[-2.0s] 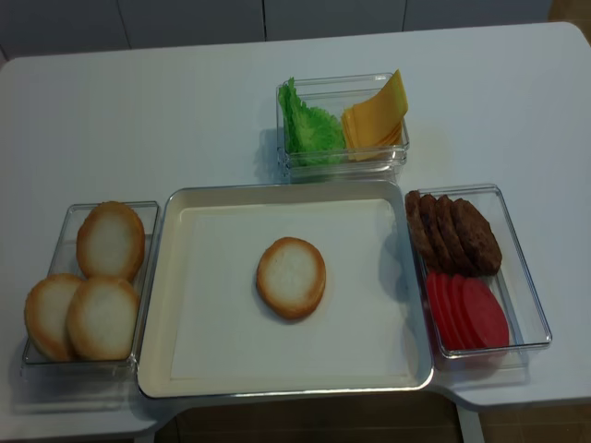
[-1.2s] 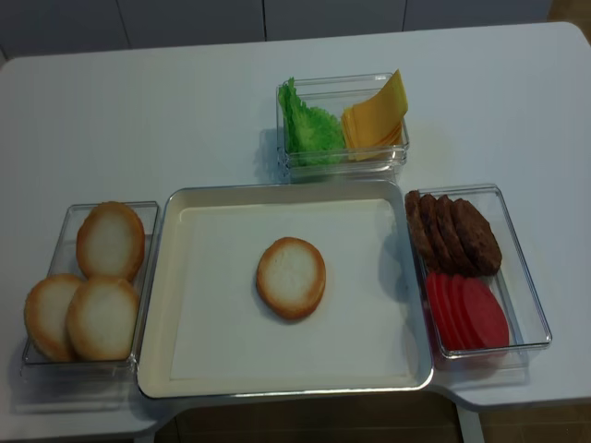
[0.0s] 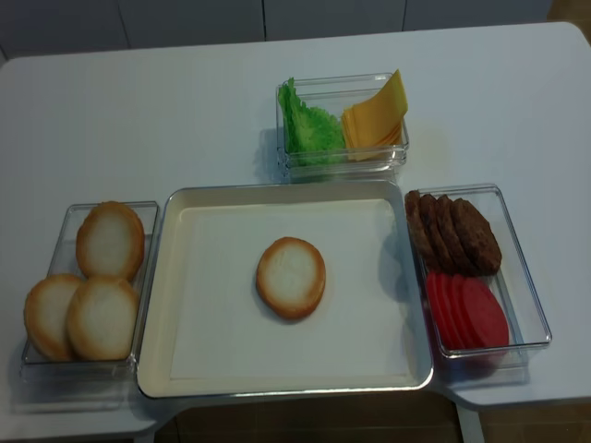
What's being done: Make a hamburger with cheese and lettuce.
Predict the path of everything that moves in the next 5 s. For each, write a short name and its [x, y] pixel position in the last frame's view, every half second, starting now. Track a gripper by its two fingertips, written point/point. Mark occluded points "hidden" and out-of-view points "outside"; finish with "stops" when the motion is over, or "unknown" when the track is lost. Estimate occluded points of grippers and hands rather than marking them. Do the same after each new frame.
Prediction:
black robot gripper: outside outside [427, 5]/[452, 3] [360, 32]/[384, 32] [284, 86]/[308, 86] [281, 95]/[304, 96] [287, 102]/[306, 102] [295, 106]/[305, 104] stops

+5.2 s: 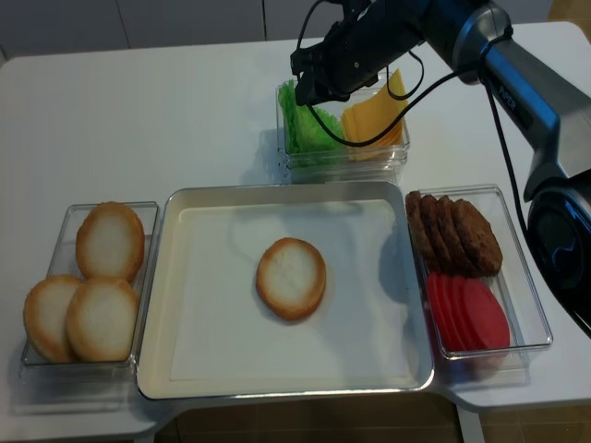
green lettuce leaf: [301, 121] [299, 121] [299, 121] [301, 122] [303, 121] [308, 116] [312, 97] [320, 84] [337, 89] [361, 135] [376, 207]
black robot gripper: [297, 104]/[306, 102] [293, 96]/[307, 97] [291, 92]/[307, 92] [292, 97]/[305, 97] [301, 100]/[308, 99] [310, 93]/[315, 93] [311, 65]/[316, 65] [317, 45]/[322, 45] [334, 46]/[339, 46] [356, 92]/[362, 92] [369, 166]/[375, 166]

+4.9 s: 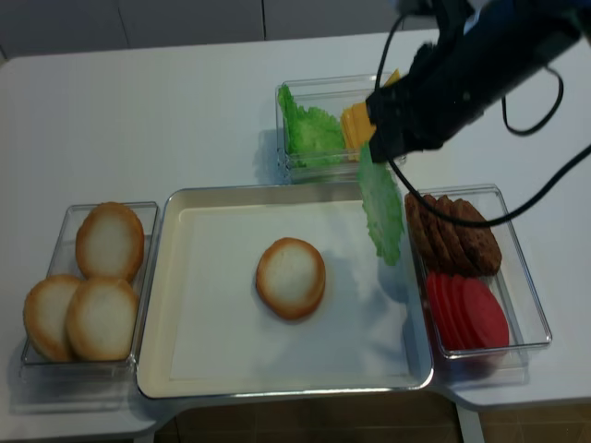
green lettuce leaf: [380, 203] [353, 225] [334, 230] [316, 236] [310, 247] [301, 252] [294, 264] [287, 278] stops
black robot gripper: [373, 162]/[380, 161] [347, 191]/[353, 190] [329, 198]/[335, 198] [311, 205]/[317, 205] [290, 216]/[297, 215] [276, 227]/[283, 226] [270, 233]/[286, 230] [270, 237]/[296, 233] [363, 198]/[404, 193] [494, 168]/[541, 166] outside

